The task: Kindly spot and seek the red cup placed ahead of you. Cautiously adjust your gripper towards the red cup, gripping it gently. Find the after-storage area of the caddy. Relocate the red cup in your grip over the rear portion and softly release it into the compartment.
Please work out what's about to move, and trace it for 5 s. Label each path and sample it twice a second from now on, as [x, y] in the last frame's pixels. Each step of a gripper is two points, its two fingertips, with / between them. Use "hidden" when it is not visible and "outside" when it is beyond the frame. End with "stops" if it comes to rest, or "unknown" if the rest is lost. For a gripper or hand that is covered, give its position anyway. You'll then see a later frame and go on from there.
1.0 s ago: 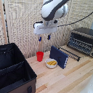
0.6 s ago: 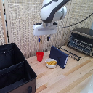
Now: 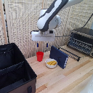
red plastic cup: [40, 56] [40, 56] [40, 56] [40, 56] [40, 56] [39, 54] [38, 47] [35, 37] [30, 28] [22, 25] [11, 33]
dark blue notebook: [59, 57] [59, 57] [59, 57] [62, 58] [65, 59] stops
gripper: [47, 46]/[39, 46] [50, 51]/[42, 51] [49, 56]/[41, 55] [48, 58]/[40, 58] [45, 59]/[42, 59] [43, 56]/[43, 56] [42, 48]/[42, 48] [39, 39]/[39, 39] [35, 29]/[35, 29] [27, 24]/[27, 24] [17, 32]/[16, 32]

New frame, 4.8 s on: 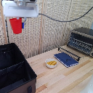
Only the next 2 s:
red plastic cup: [16, 26] [3, 43] [0, 60] hidden hidden
gripper: [22, 27]/[22, 27] [8, 43]/[8, 43] [3, 60]/[3, 60] [4, 59]/[4, 59] [10, 56]/[2, 58]

